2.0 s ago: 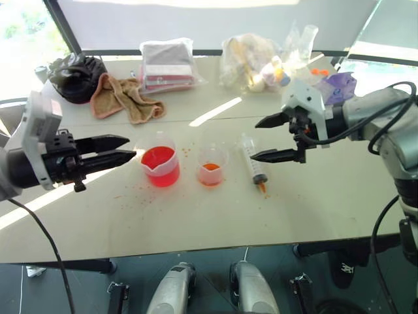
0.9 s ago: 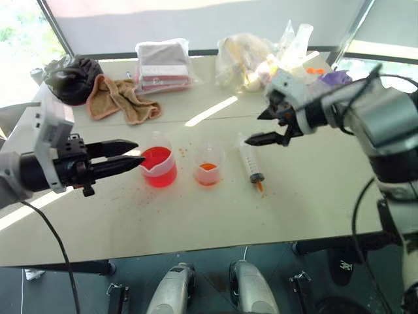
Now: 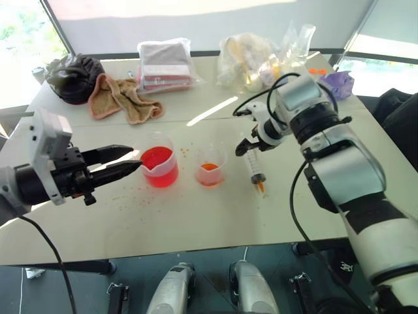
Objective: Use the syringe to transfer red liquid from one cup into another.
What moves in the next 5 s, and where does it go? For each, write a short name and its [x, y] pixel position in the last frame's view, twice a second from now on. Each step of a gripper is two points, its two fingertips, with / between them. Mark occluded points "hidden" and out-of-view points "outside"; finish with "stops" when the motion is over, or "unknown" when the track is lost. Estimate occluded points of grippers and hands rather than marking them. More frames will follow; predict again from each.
clear syringe with orange tip: [252, 162] [256, 135] [222, 85] [146, 51] [139, 112] [142, 127] [146, 136] [148, 139] [148, 139] [149, 136] [150, 135]
left gripper: [134, 148]/[143, 162] [129, 135]/[139, 148] [117, 118]/[128, 130] [101, 111]/[112, 122] [92, 109]/[104, 121] [120, 115]/[129, 126] [130, 115]/[140, 127] [141, 112]/[151, 121] [144, 113]/[151, 117] [146, 109]/[152, 112] [147, 106]/[153, 109]
right gripper: [236, 154]/[253, 135] [243, 130]/[258, 119] [205, 77]/[225, 70] [125, 40]/[152, 32] [124, 113]/[144, 100] [129, 128]/[148, 115] [132, 138]/[150, 124] [135, 141]/[152, 128] [135, 141]/[152, 128] stops

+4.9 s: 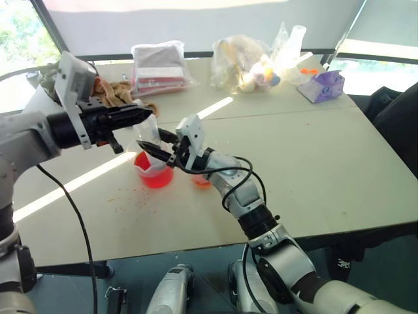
clear syringe with orange tip: [150, 136] [150, 133] [146, 137] [139, 121] [131, 94] [192, 67] [201, 86] [197, 115] [198, 118] stops
left gripper: [147, 108]/[153, 111] [147, 101]/[153, 105] [142, 104]/[149, 111] [112, 111]/[122, 119] [80, 120]/[92, 127] [117, 106]/[127, 112] [149, 83]/[158, 90] [181, 59]/[189, 66] [193, 66]/[199, 75] [197, 75]/[202, 80] [197, 78]/[201, 83]
right gripper: [137, 141]/[155, 128] [137, 141]/[155, 128] [134, 145]/[153, 132] [127, 130]/[146, 115] [121, 105]/[142, 90] [175, 76]/[200, 68] [184, 93]/[208, 86] [182, 122]/[204, 113] stops

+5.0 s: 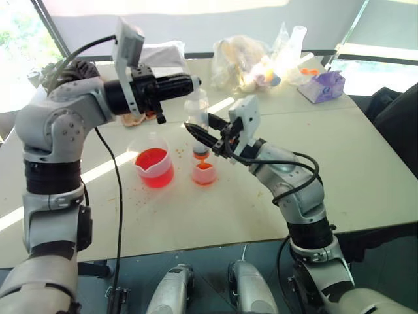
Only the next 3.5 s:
clear syringe with orange tip: [199, 120] [200, 120] [206, 115] [214, 96] [231, 79] [252, 153] [247, 158] [242, 163]
left gripper: [197, 78]/[201, 83] [197, 81]/[201, 86] [198, 78]/[204, 87] [186, 91]/[193, 101] [163, 128]/[169, 139] [163, 137]/[169, 149] [155, 141]/[162, 154] [147, 146]/[154, 158]
right gripper: [184, 123]/[205, 113] [185, 120]/[206, 109] [191, 114]/[213, 104] [199, 93]/[221, 84] [217, 74]/[239, 67] [237, 147]/[251, 135] [241, 142]/[257, 128] [245, 137]/[263, 120]

